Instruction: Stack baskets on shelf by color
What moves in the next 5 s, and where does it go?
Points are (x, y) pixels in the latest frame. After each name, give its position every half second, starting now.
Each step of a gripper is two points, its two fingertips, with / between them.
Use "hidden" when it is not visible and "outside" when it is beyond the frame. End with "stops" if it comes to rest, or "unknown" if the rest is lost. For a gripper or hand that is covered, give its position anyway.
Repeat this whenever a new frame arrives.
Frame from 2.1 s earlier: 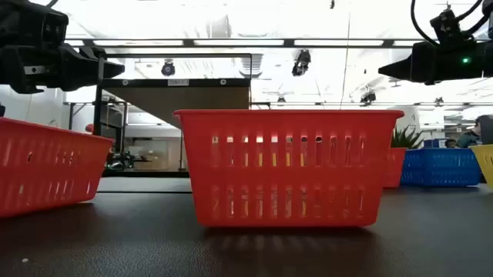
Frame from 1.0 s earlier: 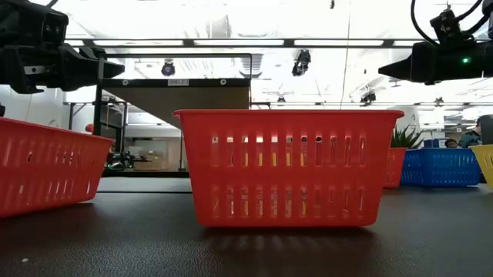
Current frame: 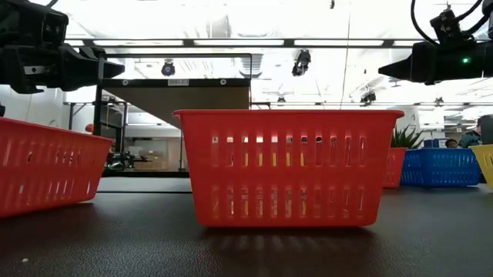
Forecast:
left gripper: (124, 68)/(124, 70) (124, 68)/(124, 70) (123, 57)/(123, 59) (122, 38)/(122, 41) (120, 20)/(121, 23) outside outside outside outside outside outside
right gripper: (378, 70)/(378, 72) (378, 70)/(378, 72) (378, 70)/(378, 72) (378, 70)/(378, 72) (378, 70)/(378, 72) (378, 65)/(378, 67) (377, 59)/(377, 62) (383, 33)/(383, 36) (389, 14)/(388, 18) (391, 11)/(390, 15) (392, 9)/(391, 12)

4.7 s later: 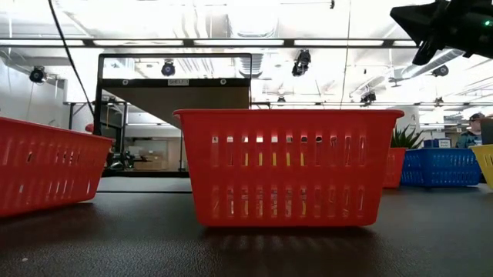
red plastic basket: (46, 167) (46, 167) (46, 167) (46, 167) (46, 167) (48, 166) (71, 136) (131, 35) hidden (227, 11) (220, 32)
red plastic basket: (287, 167) (287, 167) (287, 167) (287, 167) (287, 167) (287, 167) (293, 167) (313, 165) stops

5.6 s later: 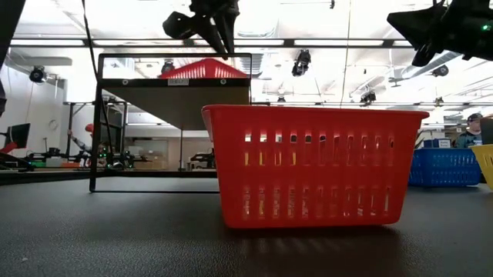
red plastic basket: (204, 78) (206, 78) (206, 78) (206, 78) (206, 78) (203, 78) (198, 74) (192, 73) (187, 74) stops
left gripper: (226, 59)/(233, 56) outside (187, 40)/(190, 40) (185, 49)/(189, 49) (183, 60)/(188, 58) (189, 73)/(193, 72) (210, 71)/(214, 70) (216, 68)/(219, 67) (211, 69)/(214, 68) (211, 59)/(214, 58) outside

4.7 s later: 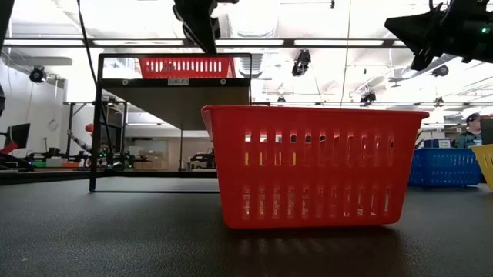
yellow plastic basket: (276, 169) (276, 169) (276, 169) (276, 169) (276, 169) (276, 169) (276, 169) (276, 169) (280, 169) (287, 168) (302, 132)
right gripper: (386, 20)/(384, 24) (391, 8)/(389, 13) (355, 40)/(356, 44) (319, 71)/(322, 74) (295, 109)/(304, 111) (282, 145)/(297, 146) (282, 151)/(298, 152) (283, 156)/(296, 156) (291, 157)/(297, 157) (302, 158)/(306, 158) (324, 123)/(327, 123)

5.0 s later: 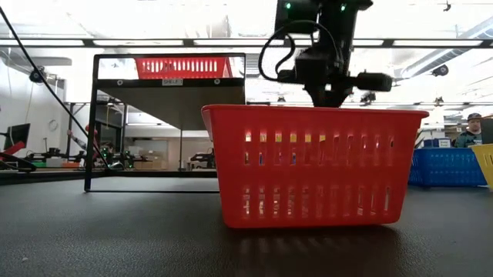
yellow plastic basket: (302, 132) (304, 90) (274, 91) (237, 104) (230, 106) (230, 105) (230, 105) (230, 105) hidden hidden hidden
right gripper: (324, 123)/(327, 123) (310, 87)/(313, 87) (273, 87)/(276, 88) (235, 99)/(239, 100) (225, 100)/(234, 102) (224, 82)/(233, 84) (250, 72)/(253, 71) (261, 102)/(264, 103) (247, 94)/(250, 95) (251, 100)/(254, 100) (244, 115)/(247, 116)

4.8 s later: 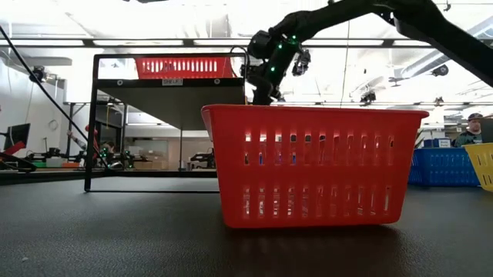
blue plastic basket: (282, 165) (282, 165) (282, 165) (282, 165) (282, 165) (282, 165) (282, 165) (282, 162) (285, 142) (288, 123) (290, 107)
right gripper: (250, 118)/(253, 119) (241, 111)/(244, 112) (260, 106)/(264, 106) (274, 123)/(280, 123) (285, 130)/(297, 131) (292, 141)/(304, 143) (294, 147)/(304, 149) (294, 156)/(301, 157) (295, 137)/(301, 138) (296, 117)/(301, 118) (297, 102)/(300, 103)

